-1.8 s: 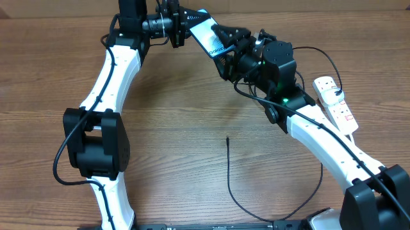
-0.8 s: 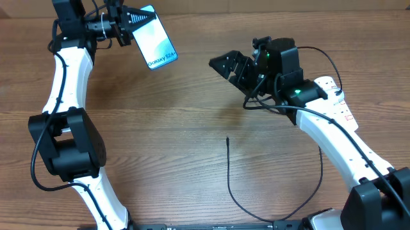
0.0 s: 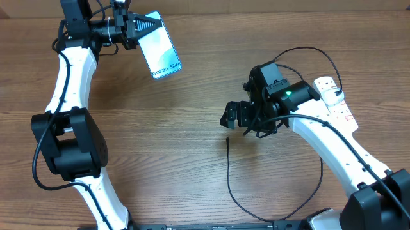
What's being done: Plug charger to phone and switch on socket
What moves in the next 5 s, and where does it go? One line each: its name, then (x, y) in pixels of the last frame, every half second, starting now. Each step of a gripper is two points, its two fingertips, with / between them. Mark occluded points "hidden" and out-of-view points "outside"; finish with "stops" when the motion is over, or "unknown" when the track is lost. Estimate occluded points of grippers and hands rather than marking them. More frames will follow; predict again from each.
robot's right gripper: (223, 123)/(251, 127) (219, 138)/(247, 142) (216, 144)/(244, 147) (216, 143)/(244, 146) (220, 144)/(242, 148) (226, 151)/(244, 154) (220, 147)/(238, 152) (217, 142)/(233, 147) (222, 140)/(231, 143) (224, 142)/(231, 145) (223, 144)/(230, 147)

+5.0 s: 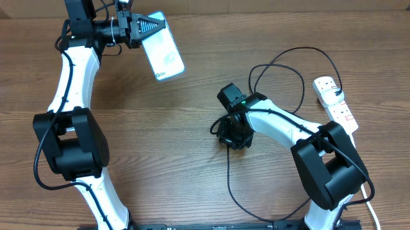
robot's right gripper: (223, 144)/(230, 147) (221, 154)/(227, 156) (212, 150)/(227, 156) (206, 139)/(229, 147) (226, 137)/(252, 140) (213, 137)/(239, 139) (204, 146)/(230, 146) (209, 148)/(230, 147) (212, 152)/(234, 150) (216, 153)/(237, 151) (214, 153)/(231, 151)

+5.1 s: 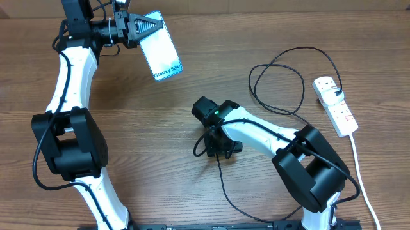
Galaxy smartphone: (159, 46) (159, 46) (159, 46) (159, 46) (159, 46) (157, 46) (155, 45) (152, 45) (150, 45) (149, 45) (160, 46)
black charging cable: (282, 128) (282, 128) (282, 128) (282, 128) (282, 128) (279, 127) (275, 124) (271, 120) (267, 116) (265, 113) (262, 111)
robot's left gripper: (162, 25)/(162, 25) (162, 25)/(162, 25) (162, 25)/(162, 25) (162, 25)/(162, 25) (162, 25)/(162, 25) (162, 25)/(162, 25) (159, 25)/(159, 25) (151, 24)/(151, 24) (150, 24)/(150, 24) (152, 24)/(152, 24) (168, 26)/(168, 26)
robot's right gripper: (214, 153)/(230, 151) (214, 152)/(226, 150) (213, 152)/(223, 150) (215, 152)/(220, 151) (216, 152)/(217, 152) (216, 152)/(216, 152) (199, 140)/(199, 140) (188, 132)/(188, 132) (188, 106)/(188, 106) (181, 101)/(181, 101) (176, 89)/(176, 89)

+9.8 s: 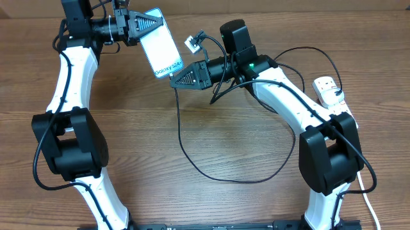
Galaxy smartphone: (160, 43) (160, 43) (161, 43) (161, 43) (161, 44) (160, 44) (154, 44) (153, 55) (161, 82) (169, 109) (173, 124)
black charging cable: (259, 110) (259, 110) (259, 110) (259, 110) (259, 110) (259, 110) (258, 110) (257, 113) (257, 119) (257, 126) (257, 130)
robot's left gripper: (163, 23)/(163, 23) (163, 23)/(162, 23) (163, 23)/(163, 23) (163, 23)/(163, 23) (163, 23)/(163, 23) (162, 24)/(162, 24) (149, 22)/(149, 22) (154, 41)/(154, 41) (169, 72)/(169, 72) (174, 100)/(174, 100) (176, 116)/(176, 116)
robot's right gripper: (173, 83)/(173, 83) (174, 81)/(174, 81) (175, 81)/(175, 81) (176, 80)/(176, 80) (176, 80)/(176, 80) (179, 76)/(183, 74) (179, 71)/(187, 71) (200, 58)/(213, 65) (202, 62)/(217, 68) stops

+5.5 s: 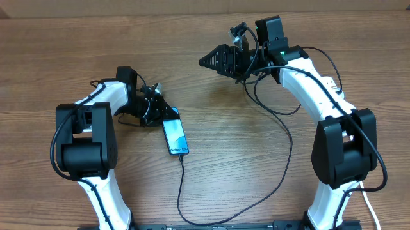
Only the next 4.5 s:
Galaxy smartphone: (175, 131) (174, 135) (173, 136) stops
robot's left gripper: (175, 120)/(178, 118) (175, 121)/(180, 117) (169, 127)/(185, 114) (168, 130)/(186, 115) (165, 134)/(184, 118) (161, 138)/(181, 121) (158, 140)/(179, 124) (157, 141)/(179, 124) (145, 123)/(170, 110) (154, 96)/(179, 86)
robot's right gripper: (202, 64)/(218, 70) (202, 64)/(218, 70) (202, 64)/(218, 70) (202, 64)/(218, 70) (202, 64)/(218, 70) (202, 64)/(218, 70) (202, 64)/(218, 70) (202, 64)/(218, 70) (203, 63)/(219, 70) (227, 44)/(251, 51)

